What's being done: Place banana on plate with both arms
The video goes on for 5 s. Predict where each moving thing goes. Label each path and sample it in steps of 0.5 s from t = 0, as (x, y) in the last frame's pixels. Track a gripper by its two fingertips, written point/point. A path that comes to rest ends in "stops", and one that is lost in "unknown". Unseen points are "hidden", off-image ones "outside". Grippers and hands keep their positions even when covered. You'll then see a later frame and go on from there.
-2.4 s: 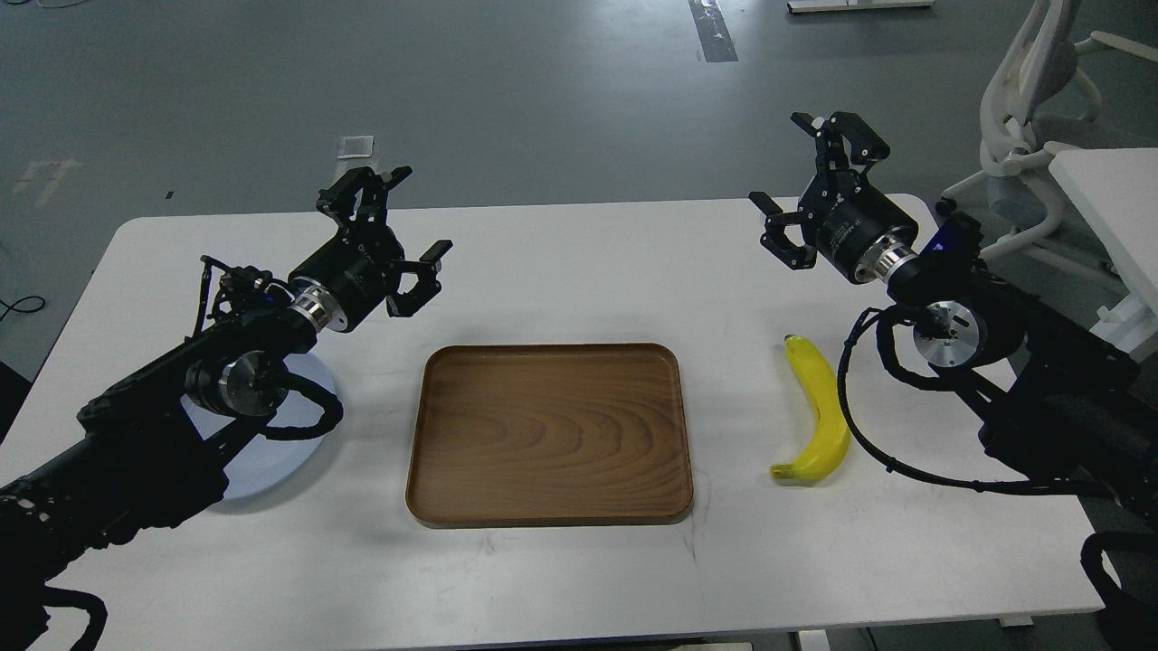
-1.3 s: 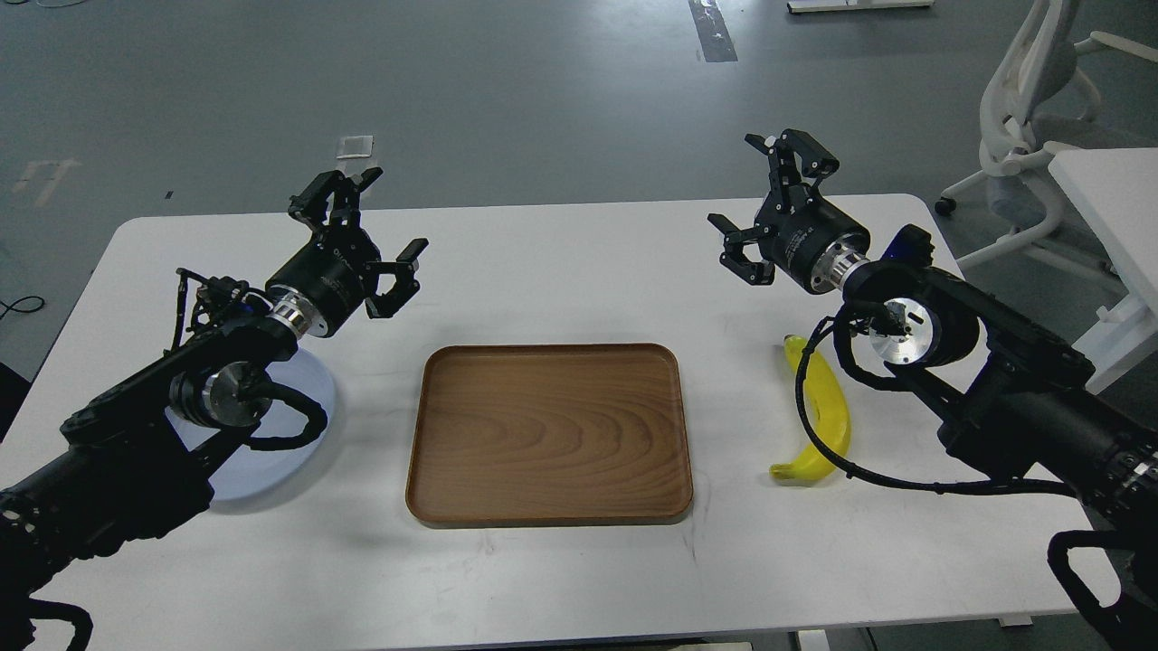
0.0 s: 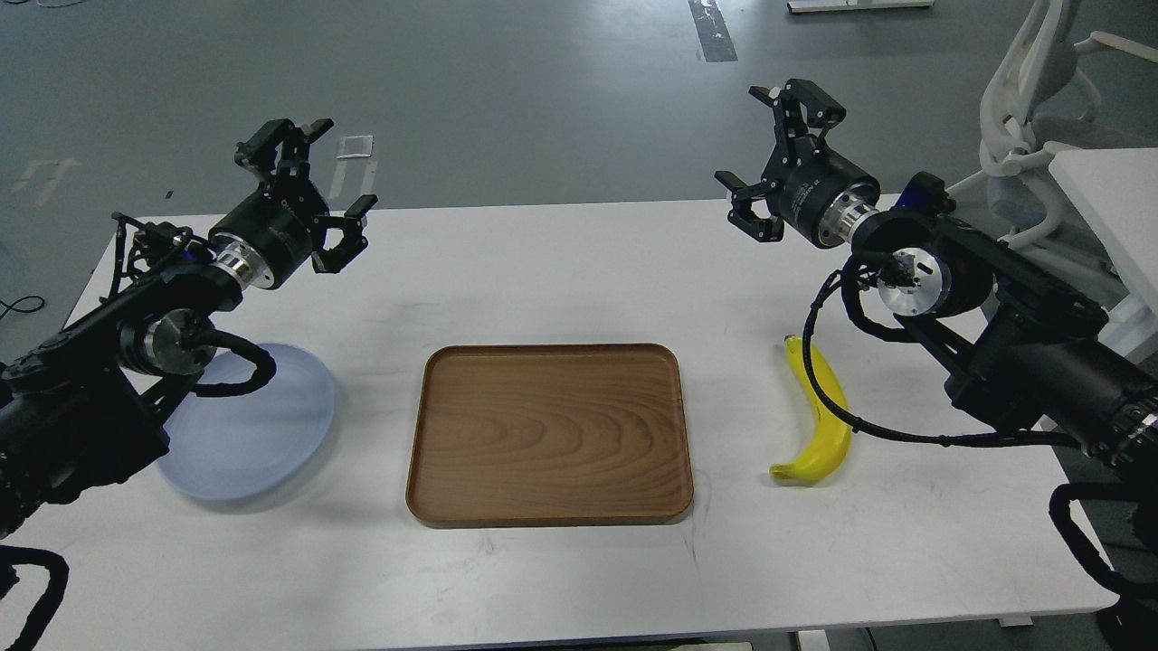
light blue plate: (246, 421) (246, 421) (246, 421) (246, 421) (246, 421) (248, 421) (250, 423) (311, 381) (451, 365) (506, 404) (550, 423)
robot's left gripper: (320, 120)/(365, 188) (293, 74)/(279, 126) (205, 269)/(144, 278) (192, 378)/(130, 385) (196, 403)/(150, 408) (183, 406)/(166, 408) (174, 413)/(174, 413) (194, 357)/(194, 357) (439, 327)/(439, 327) (491, 374)/(491, 374) (502, 364)/(502, 364)
robot's right gripper: (760, 87)/(725, 165) (759, 105)/(726, 181) (782, 119)/(749, 193) (789, 121)/(756, 195) (791, 121)/(757, 195) (792, 120)/(758, 193) (793, 119)/(759, 193) (801, 109)/(765, 183) (829, 67)/(790, 145) stops

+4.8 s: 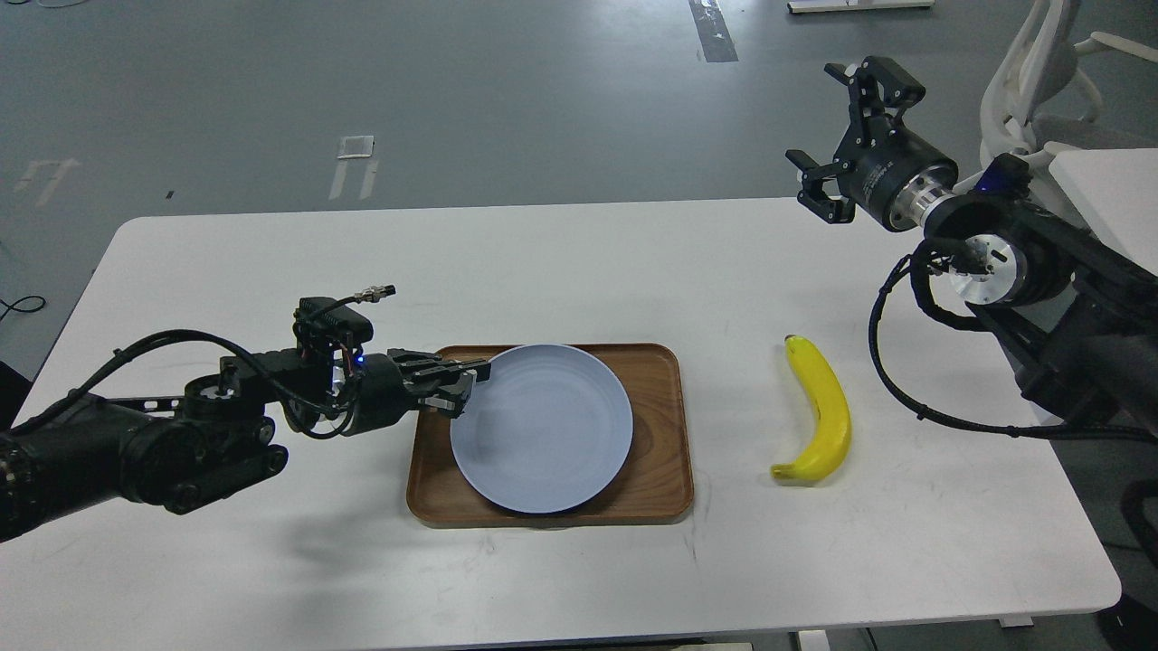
yellow banana: (821, 412) (821, 412) (821, 412) (821, 412) (821, 412) (814, 398) (753, 359) (645, 355) (585, 399) (576, 411) (581, 416)
robot's left gripper: (491, 370)/(491, 370) (523, 368)/(481, 343) (504, 141)/(470, 172) (427, 58)/(449, 138) (410, 50)/(436, 131) (407, 49)/(433, 129) (406, 53)/(431, 132) (364, 40)/(392, 121) stops
robot's right gripper: (836, 64)/(796, 143) (853, 64)/(812, 143) (830, 87)/(810, 165) (846, 334)/(907, 338) (818, 387)/(878, 388) (822, 406)/(828, 406) (743, 309)/(746, 309) (621, 365)/(624, 363) (574, 392)/(580, 388) (570, 409)/(596, 394) (556, 394)/(615, 372)

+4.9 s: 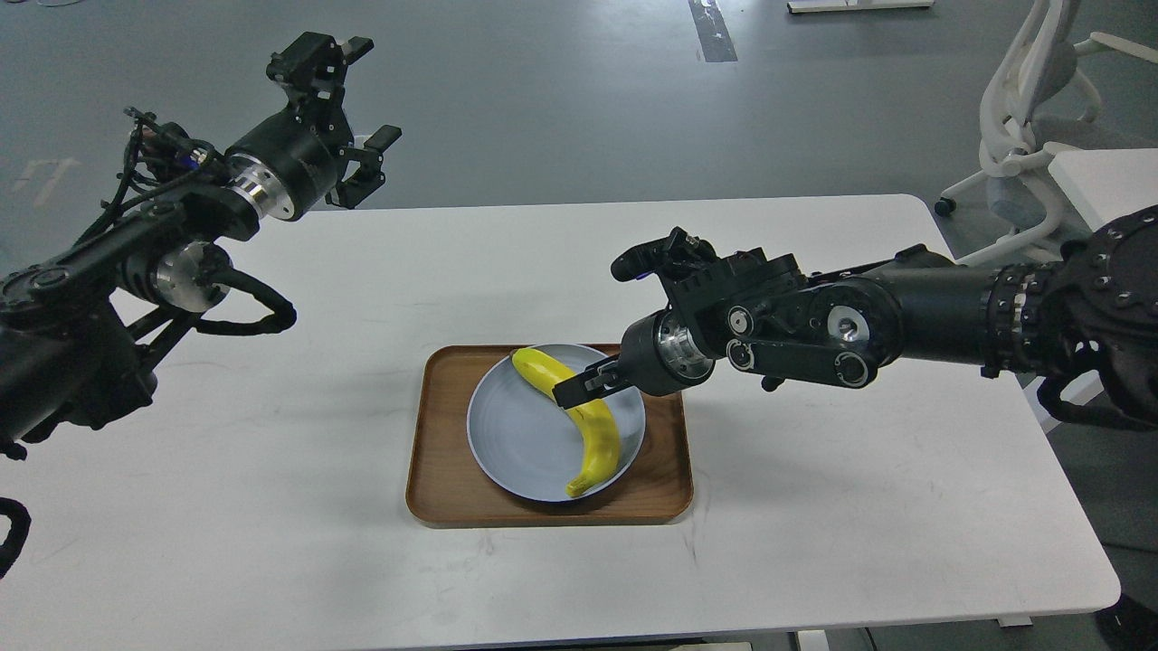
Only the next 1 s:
robot's left gripper: (359, 36)/(390, 117) (365, 39)/(396, 120) (353, 86)/(397, 160)
robot's right gripper: (554, 395)/(612, 372) (574, 213)/(633, 234) (792, 29)/(753, 112)

